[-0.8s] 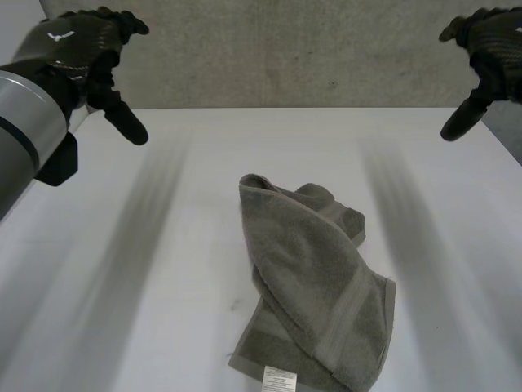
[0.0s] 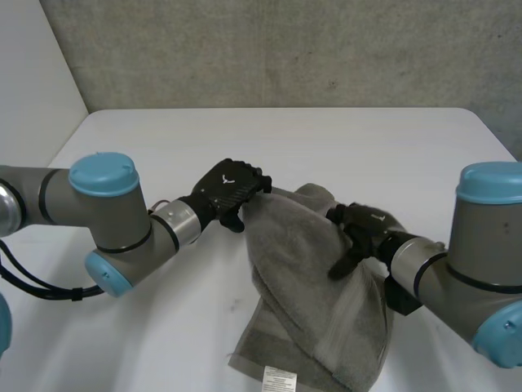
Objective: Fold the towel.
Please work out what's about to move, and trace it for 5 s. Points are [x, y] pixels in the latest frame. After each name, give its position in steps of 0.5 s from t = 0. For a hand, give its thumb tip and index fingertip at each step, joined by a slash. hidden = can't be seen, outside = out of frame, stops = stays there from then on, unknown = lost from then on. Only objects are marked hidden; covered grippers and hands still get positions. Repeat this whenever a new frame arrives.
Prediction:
gray towel: [314, 290] [306, 82] [281, 204] [281, 233] [283, 234] [285, 235] [286, 235] [286, 235] [286, 235] [287, 237] [267, 231]
left hand: [239, 228]/[268, 189] outside [197, 259]/[222, 234] [219, 257]/[241, 198] [264, 272]/[299, 223] [308, 287]/[356, 247] [306, 292]/[355, 251] [307, 297]/[355, 255] [301, 289]/[341, 252] [222, 222]/[241, 192] [175, 239]/[197, 189]
right hand: [334, 274]/[329, 216] outside [335, 242]/[308, 210] [387, 316]/[347, 257] [396, 318]/[361, 265] [406, 321]/[374, 274] [409, 324]/[376, 275] [412, 326]/[377, 277] [414, 325]/[379, 277] [416, 323]/[381, 275] [414, 291]/[384, 247]

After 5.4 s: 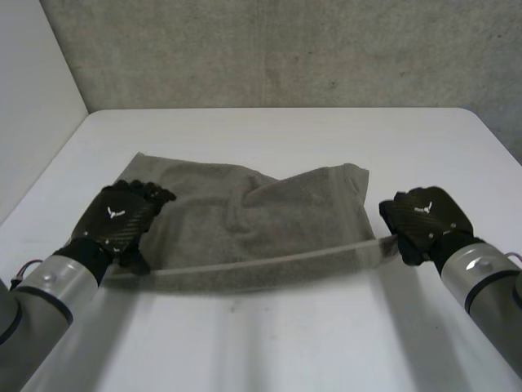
gray towel: [246, 225] [245, 222] [245, 219] [257, 229] [262, 106] [260, 111] [263, 187] [263, 205] [262, 216] stops
left hand: [144, 270]/[173, 198] [122, 279]/[142, 234] [71, 266]/[88, 245] [64, 191]/[80, 176] outside [130, 217]/[144, 198] [127, 210]/[140, 190] [123, 197]/[135, 177] [121, 195]/[131, 165] [121, 210]/[130, 156] [122, 221]/[128, 148]
right hand: [411, 260]/[387, 218] [414, 245]/[391, 205] [442, 235]/[419, 198] [506, 204]/[458, 162] outside [402, 229]/[374, 198] [404, 214]/[378, 186] [407, 190]/[384, 164] [410, 188]/[389, 163] [413, 221]/[392, 192] [415, 247]/[394, 216]

